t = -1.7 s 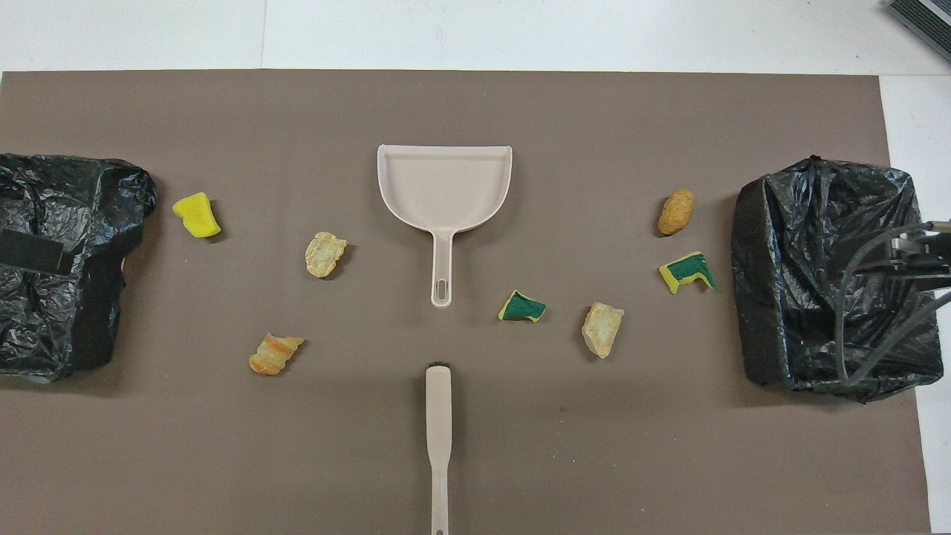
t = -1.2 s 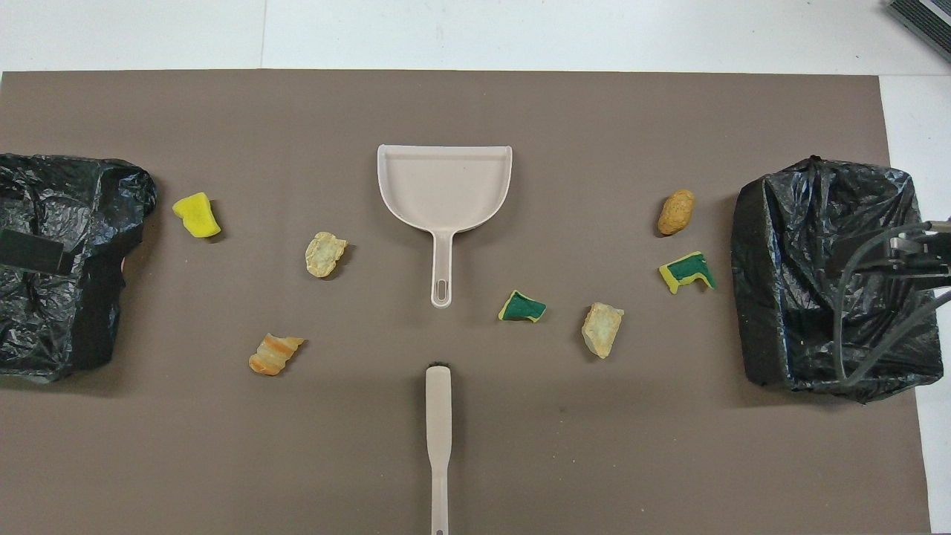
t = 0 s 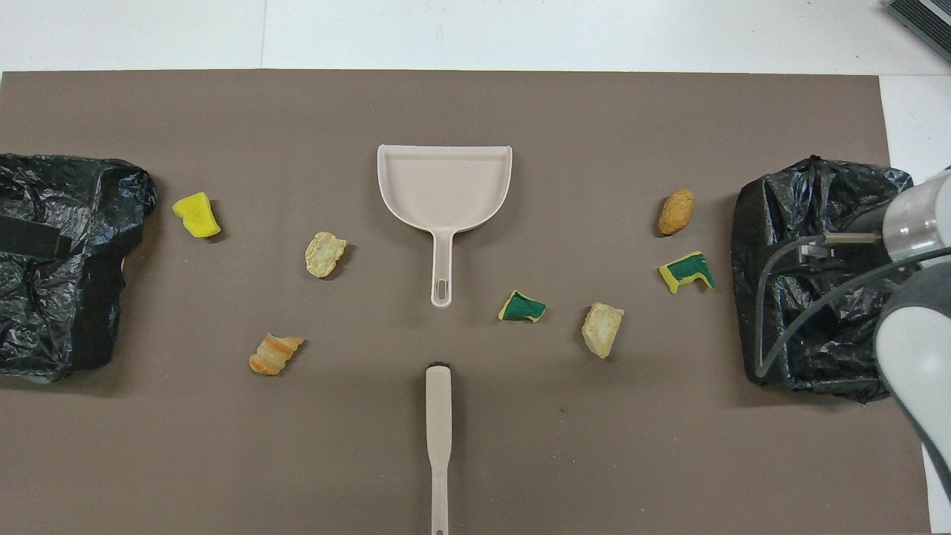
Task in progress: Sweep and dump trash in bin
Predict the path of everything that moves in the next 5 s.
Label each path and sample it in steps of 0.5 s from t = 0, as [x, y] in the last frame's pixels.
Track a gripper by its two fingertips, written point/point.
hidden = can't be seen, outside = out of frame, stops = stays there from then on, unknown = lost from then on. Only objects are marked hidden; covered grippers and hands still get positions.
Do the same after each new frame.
beige dustpan: [444, 205] [444, 205] [444, 205] [444, 205] [444, 205] [444, 205] [441, 204] [447, 195] [499, 177] [554, 200] [568, 231]
robot's left gripper: [58, 246]/outside [58, 247]/outside [61, 248]/outside [62, 249]/outside [72, 257]/outside [81, 276]/outside [85, 282]/outside [105, 287]/[15, 274] [198, 321]/[114, 309] [299, 377]/[222, 367] [369, 434]/[300, 426]
robot's right gripper: [834, 275]/[760, 271] [715, 255]/[646, 248] [587, 240]/[526, 232] [512, 236]/[462, 229] [478, 248]/[436, 247] [466, 262]/[426, 265] [455, 268]/[437, 270] [465, 259]/[446, 261] [563, 233]/[545, 243] [645, 232]/[633, 249] [668, 242]/[663, 261]

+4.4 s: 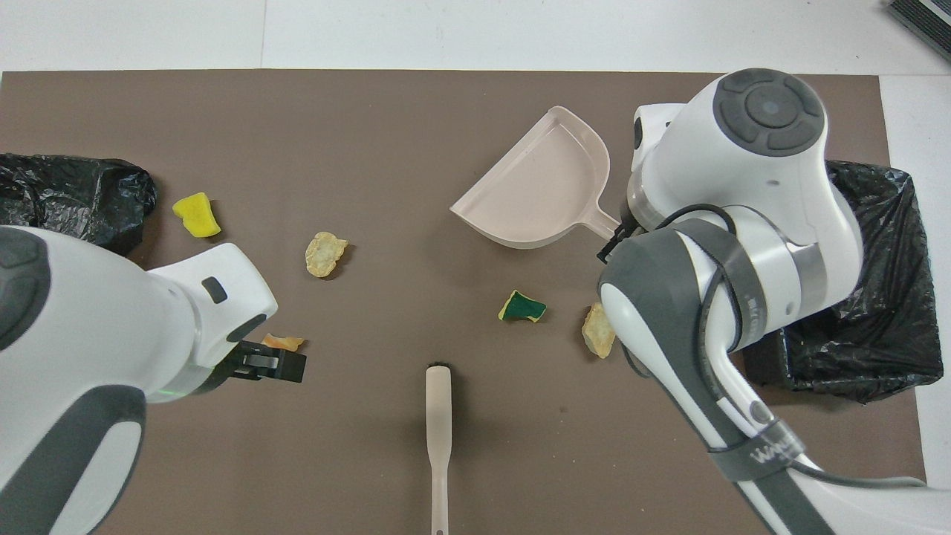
beige dustpan: [551, 193] [565, 224] [576, 254] [566, 264] [556, 274] [557, 278] [559, 282] [561, 283] [557, 287] [557, 288] [546, 294]
beige hand brush: [438, 452] [438, 452] [438, 452] [438, 452] [438, 452] [438, 452] [438, 452] [439, 452] [441, 449] [403, 432] [320, 373]
robot's left gripper: [285, 367]/[207, 357] [358, 422]/[286, 414] [411, 472]/[346, 467] [453, 502]/[392, 497] [463, 502]/[405, 499] [466, 506]/[410, 503] [454, 505]/[424, 503] [450, 505]/[429, 503] [451, 502]/[435, 501] [414, 473]/[397, 475] [341, 414]/[322, 418]
robot's right gripper: [631, 232]/[617, 247] [668, 237]/[662, 256] [670, 251]/[667, 271] [645, 252]/[644, 272] [644, 255]/[645, 276] [645, 262]/[645, 282] [645, 265]/[647, 286] [647, 266]/[648, 286] [644, 269]/[645, 289] [644, 271]/[645, 291] [636, 272]/[637, 292]

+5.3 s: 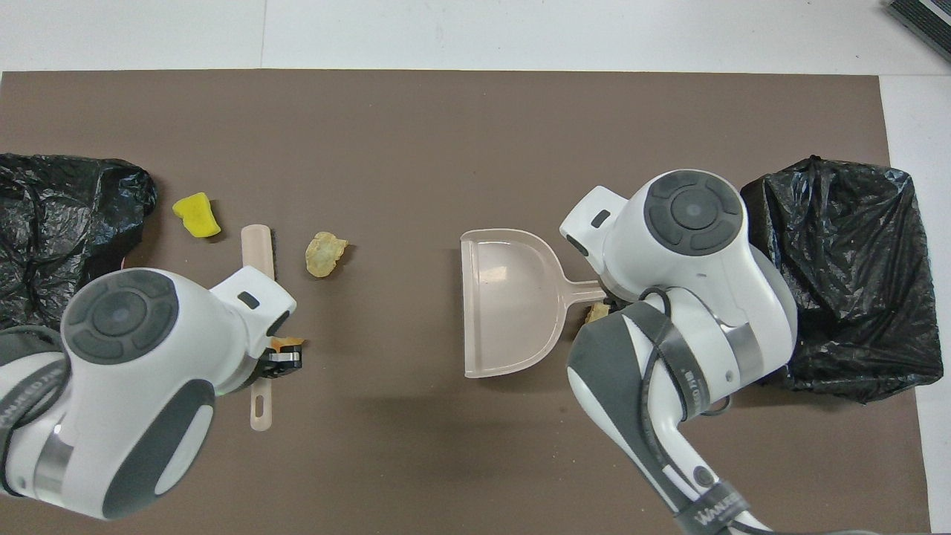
beige dustpan: [528, 302] [495, 306] [496, 305] [498, 303] [498, 303] [498, 303] [498, 303] [498, 303] [498, 303] [502, 300] [508, 294]
beige hand brush: [259, 327] [185, 255] [168, 233] [154, 221] [161, 233] [219, 251] [292, 277] [375, 312] [426, 328] [409, 335] [362, 345]
yellow sponge piece: [196, 215] [196, 215] [196, 215] [196, 215] [200, 223] [253, 241] [325, 268] [406, 309] [456, 333] [465, 331] [462, 322]
rounded croissant piece: [325, 254] [325, 254] [325, 254] [325, 254] [325, 254] [325, 254] [359, 262] [430, 278] [472, 295] [484, 297] [489, 291]
robot's left gripper: [272, 369]/[253, 372] [193, 297]/[174, 297] [146, 254]/[127, 252] [146, 255]/[128, 252] [153, 273]/[136, 269] [209, 287]/[194, 282] [277, 314]/[263, 308] [371, 350]/[357, 344] [438, 377]/[423, 374] [437, 370]/[421, 370] [374, 381]/[357, 384]
robot's right gripper: [609, 278]/[611, 299] [568, 288]/[569, 307] [568, 287]/[570, 307] [570, 286]/[571, 306] [572, 285]/[573, 305] [572, 285]/[573, 304] [572, 285]/[573, 304] [572, 285]/[573, 304] [573, 285]/[574, 304] [577, 283]/[578, 302] [584, 279]/[584, 298]

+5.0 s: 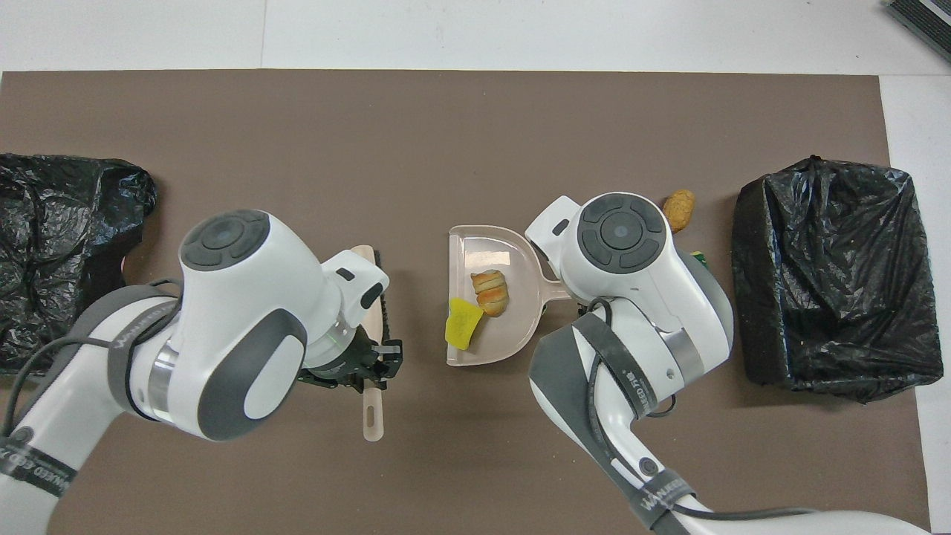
beige dustpan: [508, 294] [508, 294] [508, 294] [507, 296] [507, 296] [507, 296] [507, 296] [508, 296] [512, 283] [505, 265] [503, 243]
beige hand brush: [369, 343] [277, 367] [225, 401] [235, 409] [254, 398] [307, 374] [392, 384] [445, 386] [478, 380] [490, 367] [465, 344]
yellow sponge piece: [462, 322] [462, 322] [462, 322] [461, 324] [461, 324] [461, 324] [462, 324] [479, 323] [497, 312] [496, 293] [492, 271]
rounded croissant piece: [489, 291] [489, 291] [489, 291] [487, 293] [487, 293] [487, 294] [488, 294] [491, 289] [495, 274] [485, 253] [482, 231]
pointed croissant piece: hidden [275, 354] [275, 354] [276, 353] [283, 349] [330, 325] [411, 309] [434, 309] [452, 295] [452, 274] [451, 253]
robot's left gripper: [382, 381]/[365, 384] [290, 403]/[272, 408] [241, 436]/[223, 442] [251, 449]/[234, 455] [271, 432]/[255, 437] [323, 407]/[308, 411] [406, 421]/[391, 423] [460, 425]/[445, 427] [498, 421]/[483, 423] [509, 409]/[494, 411] [485, 386]/[468, 388]
robot's right gripper: [584, 279]/[585, 298] [584, 279]/[584, 299] [583, 280]/[584, 299] [582, 281]/[582, 300] [582, 282]/[583, 301] [583, 284]/[584, 303] [583, 283]/[584, 302] [584, 283]/[584, 302] [595, 280]/[594, 299] [577, 268]/[575, 286] [580, 249]/[577, 267]

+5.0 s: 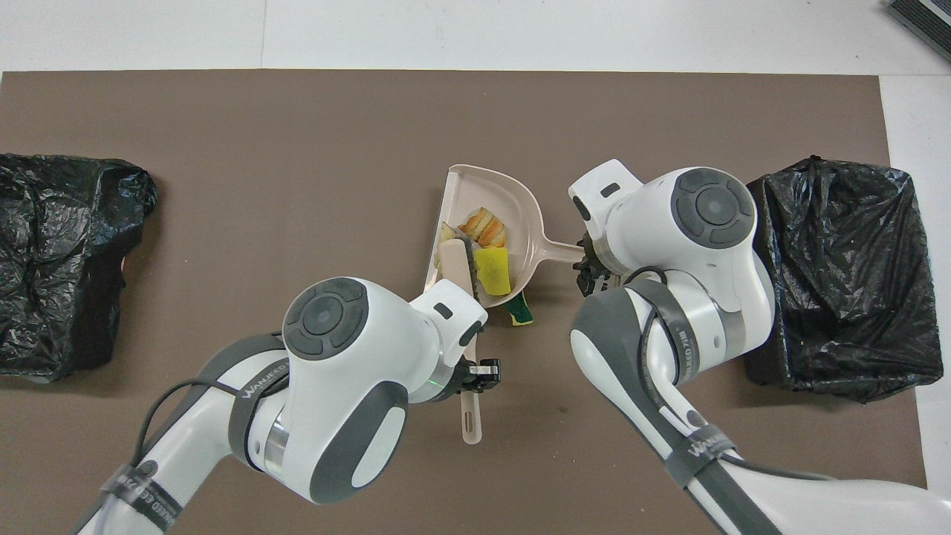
beige dustpan: [504, 241] [559, 230] [660, 234] [790, 250] [876, 281] [935, 300] [950, 283] [950, 268] [950, 263] [950, 246] [930, 240]
beige hand brush: [462, 342] [404, 361] [379, 419] [412, 480] [428, 486] [431, 484] [431, 484] [433, 484] [442, 488] stops
yellow sponge piece: [492, 269] [551, 261] [654, 265] [784, 280] [874, 310] [932, 329] [927, 313] [891, 296] [885, 292] [857, 284] [851, 285]
rounded croissant piece: [483, 229] [540, 218] [634, 223] [756, 238] [842, 267] [903, 286] [905, 265] [850, 231] [840, 224] stops
pointed croissant piece: [452, 251] [509, 244] [609, 253] [736, 273] [824, 304] [873, 323] [849, 317] [814, 348] [807, 354] stops
robot's left gripper: [479, 384]/[463, 385] [412, 403]/[394, 403] [387, 463]/[368, 465] [427, 534]/outside outside outside outside outside outside [472, 534]/outside [469, 512]/[406, 520]
robot's right gripper: [583, 246]/[580, 265] [647, 224]/[645, 244] [754, 214]/[756, 235] [890, 229]/[894, 250] outside outside outside outside outside outside outside

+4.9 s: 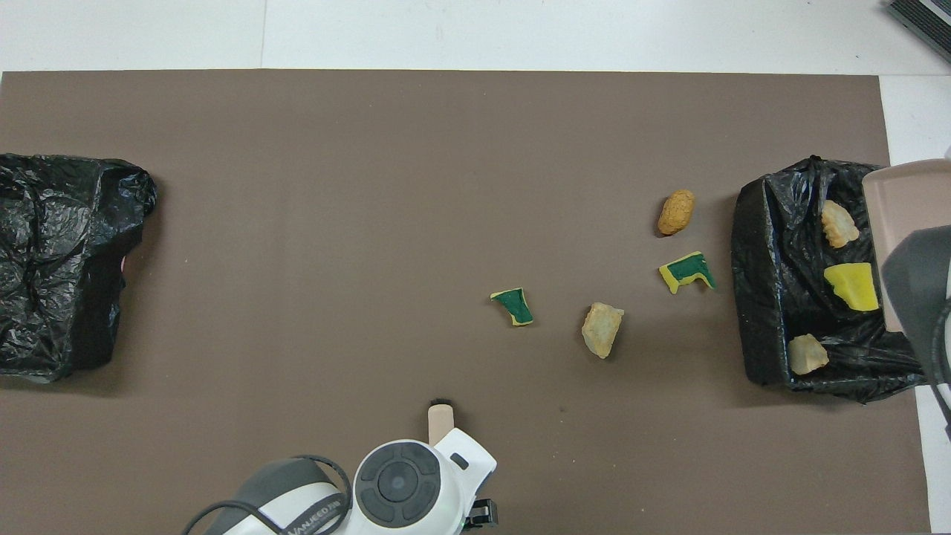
beige dustpan: [950, 239] [851, 244] [721, 227] [607, 213] [510, 195] [440, 182] [433, 184] stops
robot's left gripper: [475, 520]/[413, 527] [435, 469]/[372, 488] [409, 424]/[341, 446] [356, 380]/[286, 387] [294, 332]/[221, 328] [225, 302]/[143, 294] [163, 284]/[74, 275] [155, 271]/[65, 263] [136, 266]/[49, 258] [122, 263]/[34, 256] [106, 261]/[17, 257]
robot's right gripper: outside outside [831, 238]/[824, 259] [668, 260]/[652, 274] [545, 257]/[526, 263] [455, 241]/[436, 243] [472, 235]/[415, 237] [480, 279]/[421, 281] [466, 376]/[406, 380] [475, 473]/[414, 477] [472, 527]/[413, 529]

